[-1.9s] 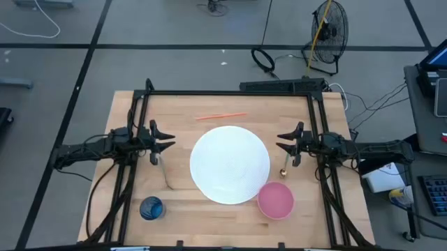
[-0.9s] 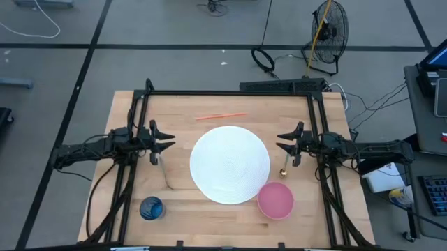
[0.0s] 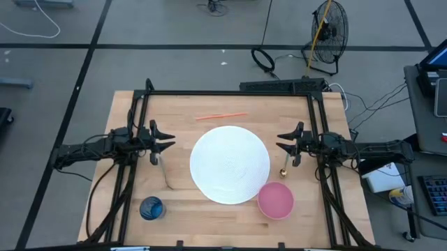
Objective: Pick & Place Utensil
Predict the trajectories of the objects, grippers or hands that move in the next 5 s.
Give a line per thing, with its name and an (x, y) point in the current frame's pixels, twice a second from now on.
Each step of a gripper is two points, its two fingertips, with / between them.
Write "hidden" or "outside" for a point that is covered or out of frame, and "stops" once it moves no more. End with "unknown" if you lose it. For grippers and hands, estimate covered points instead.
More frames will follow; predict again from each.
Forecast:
robot's left gripper: (175, 138)/(176, 143) (175, 138)/(176, 143) (175, 137)/(175, 142) (175, 136)/(175, 140) (174, 134)/(174, 138) (168, 135)/(166, 141) (180, 143)/(178, 149) (183, 141)/(181, 147) (183, 141)/(182, 147) (186, 139)/(185, 145) (191, 140)/(190, 146)
robot's right gripper: (276, 144)/(277, 138) (276, 143)/(277, 136) (282, 136)/(281, 131) (286, 150)/(282, 144) (286, 153)/(282, 145) (285, 153)/(282, 144) (276, 152)/(274, 144) (266, 154)/(267, 147) (268, 173)/(269, 167) (276, 178)/(278, 173) (277, 184)/(279, 178)

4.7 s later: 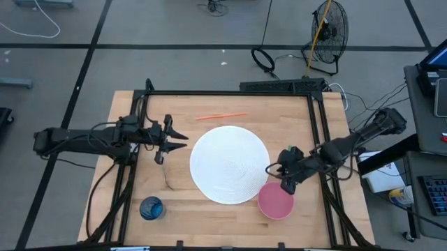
pink bowl: (276, 201) (276, 201) (276, 201) (276, 201) (277, 199) (279, 199) (280, 198) (262, 184) (245, 171) (233, 162) (230, 160)
robot's right gripper: (274, 177)/(276, 172) (287, 182)/(290, 177) (284, 186)/(288, 178) (284, 186)/(289, 179) (286, 187)/(289, 182) (287, 185)/(287, 185) (285, 183)/(285, 183) (269, 163)/(269, 163) (244, 147)/(244, 147) (234, 147)/(234, 147) (234, 147)/(234, 146)

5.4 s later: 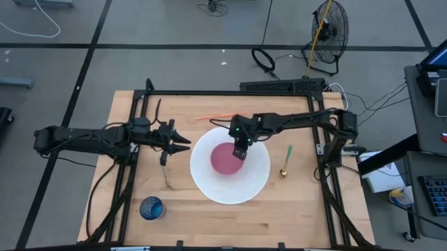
pink bowl: (227, 158) (227, 158) (227, 158) (227, 158) (225, 159) (221, 159) (218, 160) (215, 160) stops
robot's left gripper: (191, 143)/(190, 148) (195, 139)/(196, 143) (212, 140)/(213, 145) (215, 141)/(218, 149) (214, 145)/(217, 150) (214, 149)/(214, 150) (214, 148)/(214, 149) (202, 146)/(202, 147) (204, 145)/(204, 146) (204, 147)/(204, 149) (204, 145)/(206, 150)
robot's right gripper: (234, 148)/(235, 144) (257, 137)/(258, 130) (268, 157)/(267, 150) (269, 166)/(267, 155) stops

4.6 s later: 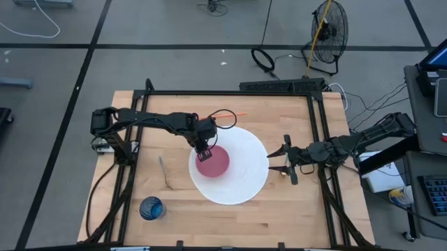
robot's left gripper: (204, 147)/(205, 149) (206, 142)/(208, 147) (180, 128)/(183, 135) (151, 148)/(158, 151) (159, 160)/(166, 161) (159, 170)/(167, 170) (159, 171)/(167, 170) (160, 172)/(168, 171) (165, 171)/(166, 170) (167, 166)/(167, 166) (172, 155)/(172, 155)

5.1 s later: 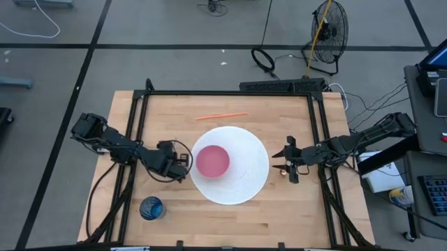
blue-handled fork: hidden hidden (202, 139) (218, 142) (214, 144) (213, 144) (212, 148) (215, 155) stops
robot's left gripper: (172, 154)/(172, 154) (178, 143)/(178, 143) (205, 137)/(205, 137) (221, 141)/(221, 141) (217, 143)/(218, 143) (215, 142)/(216, 142) (213, 143)/(214, 143) (213, 143)/(214, 143) (212, 133)/(213, 135) (203, 141)/(203, 142) (194, 153)/(193, 156)
robot's right gripper: (272, 166)/(272, 158) (271, 165)/(271, 157) (271, 165)/(271, 157) (271, 166)/(271, 157) (270, 167)/(270, 159) (269, 167)/(268, 159) (268, 167)/(268, 158) (268, 167)/(268, 159) (267, 166)/(267, 157) (267, 163)/(266, 155) (266, 159)/(268, 154)

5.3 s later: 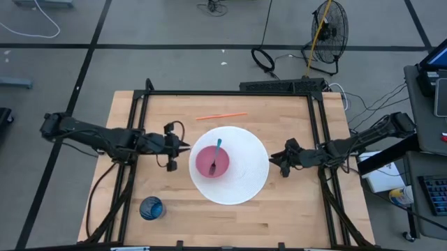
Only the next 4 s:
robot's left gripper: (190, 145)/(191, 148) (187, 140)/(187, 143) (186, 138)/(187, 141) (185, 139)/(185, 142) stops
robot's right gripper: (269, 159)/(271, 156) (268, 150)/(270, 146) (272, 150)/(276, 146) (280, 155)/(284, 152) (283, 162)/(292, 159) (283, 165)/(291, 163) (282, 165)/(289, 164) (285, 164)/(287, 163) (286, 163)/(286, 162)

